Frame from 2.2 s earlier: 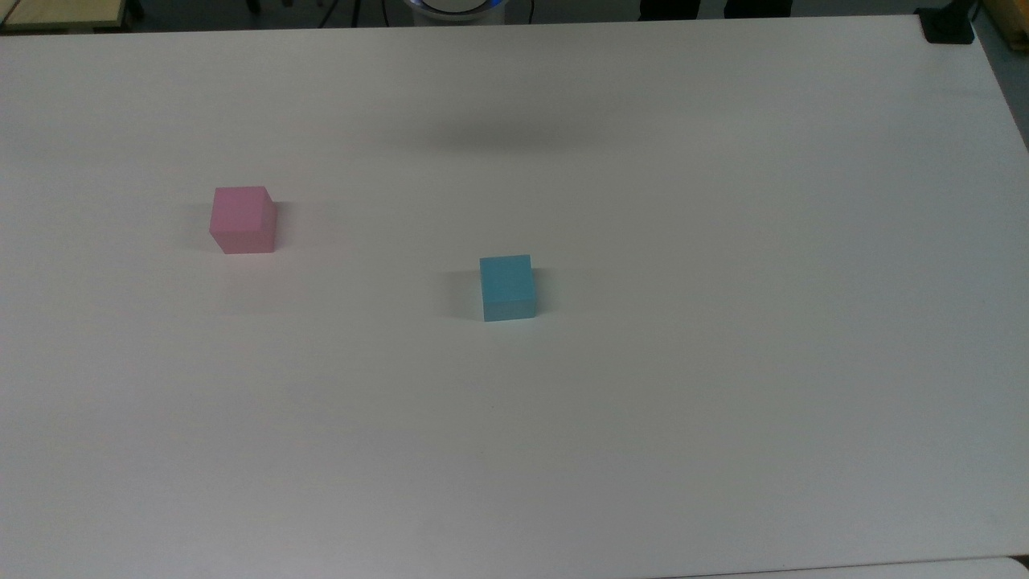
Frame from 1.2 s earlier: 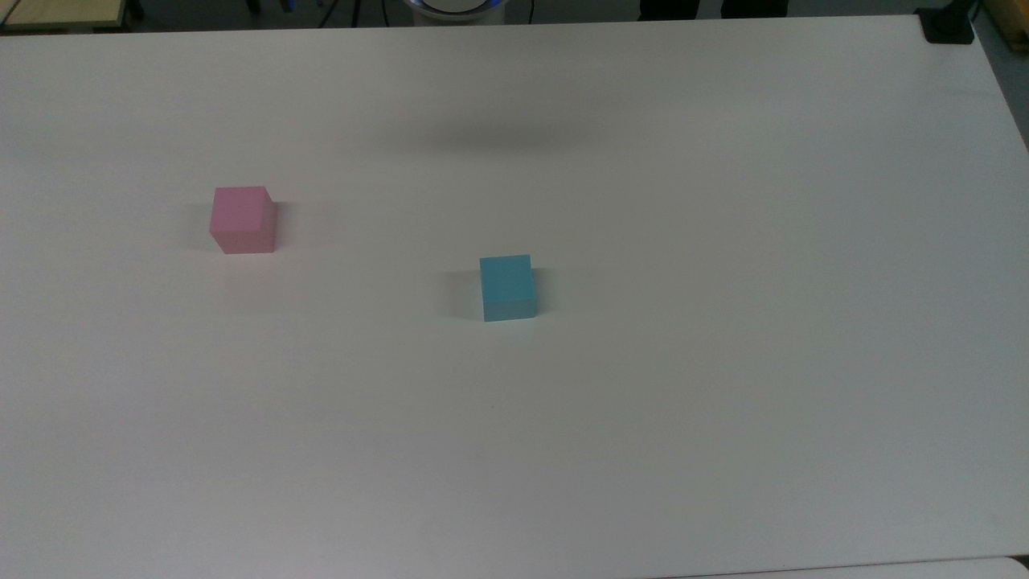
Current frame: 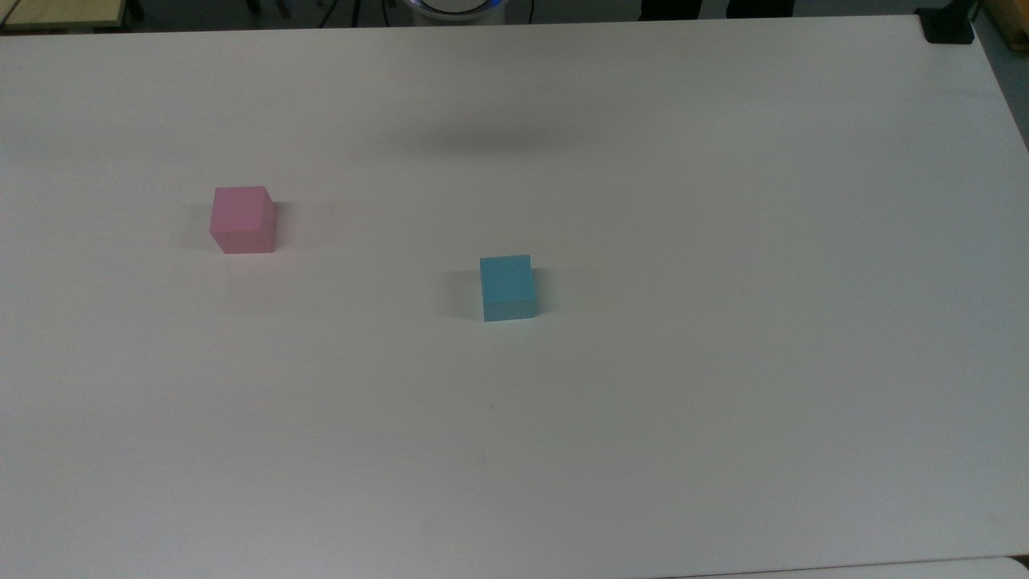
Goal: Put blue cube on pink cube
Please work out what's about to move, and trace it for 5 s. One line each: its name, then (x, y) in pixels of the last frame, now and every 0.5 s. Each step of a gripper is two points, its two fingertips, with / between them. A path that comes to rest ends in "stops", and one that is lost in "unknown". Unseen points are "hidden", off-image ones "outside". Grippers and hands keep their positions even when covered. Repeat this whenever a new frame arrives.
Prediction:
blue cube: (508, 288) (508, 288) (508, 288) (508, 288) (508, 288) (508, 288) (508, 288) (505, 288) (504, 290) (491, 271) (441, 222)
black two-finger gripper: (286, 18)/(394, 6) (311, 67)/(413, 55) (366, 134)/(463, 121) (421, 190)/(511, 178) (448, 235)/(533, 229) (457, 259)/(537, 253) (464, 270)/(540, 264) (468, 277)/(531, 267) (474, 280)/(527, 270) (459, 258)/(515, 248) (409, 205)/(470, 202)

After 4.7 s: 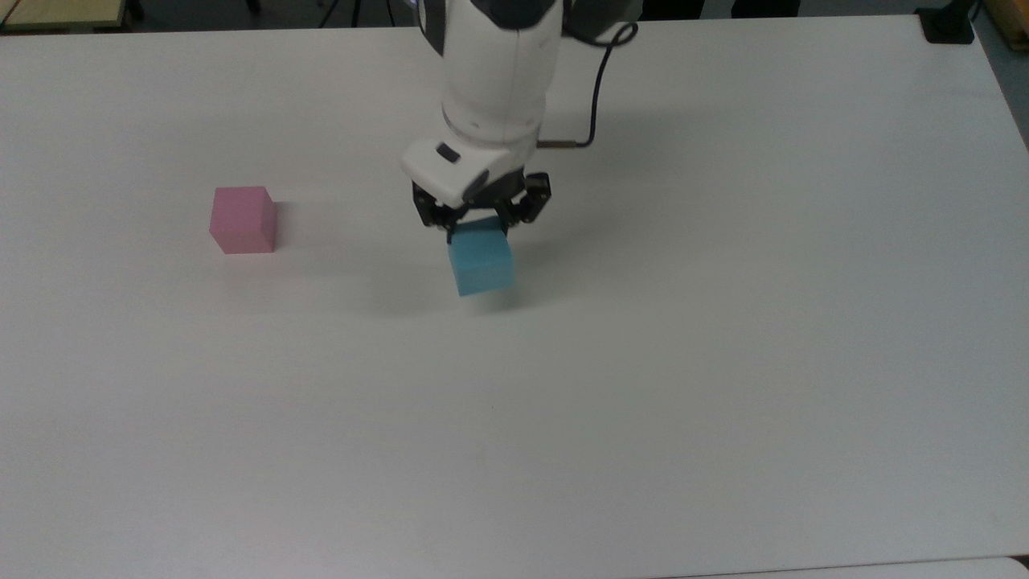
blue cube: (481, 257) (412, 196) (337, 144) (246, 115) (169, 100) (176, 133) (185, 164) (203, 183) (216, 187) stops
black two-finger gripper: (449, 243)/(506, 233) (379, 177)/(442, 178) (302, 123)/(370, 131) (210, 95)/(278, 101) (139, 74)/(201, 87) (148, 108)/(207, 121) (159, 141)/(215, 153) (177, 161)/(231, 172) (190, 165)/(243, 176) (193, 166)/(246, 177) (183, 167)/(256, 174)

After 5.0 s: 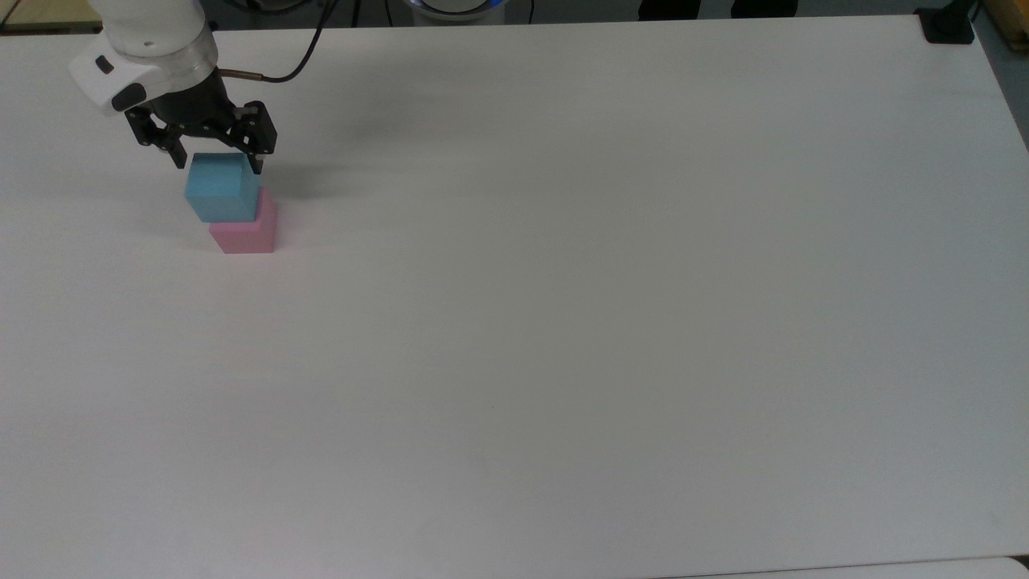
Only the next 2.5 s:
black two-finger gripper: (182, 167)/(257, 174) (179, 153)/(259, 161) (182, 73)/(266, 96) (249, 52)/(344, 70) (276, 56)/(378, 65) (284, 59)/(386, 66)

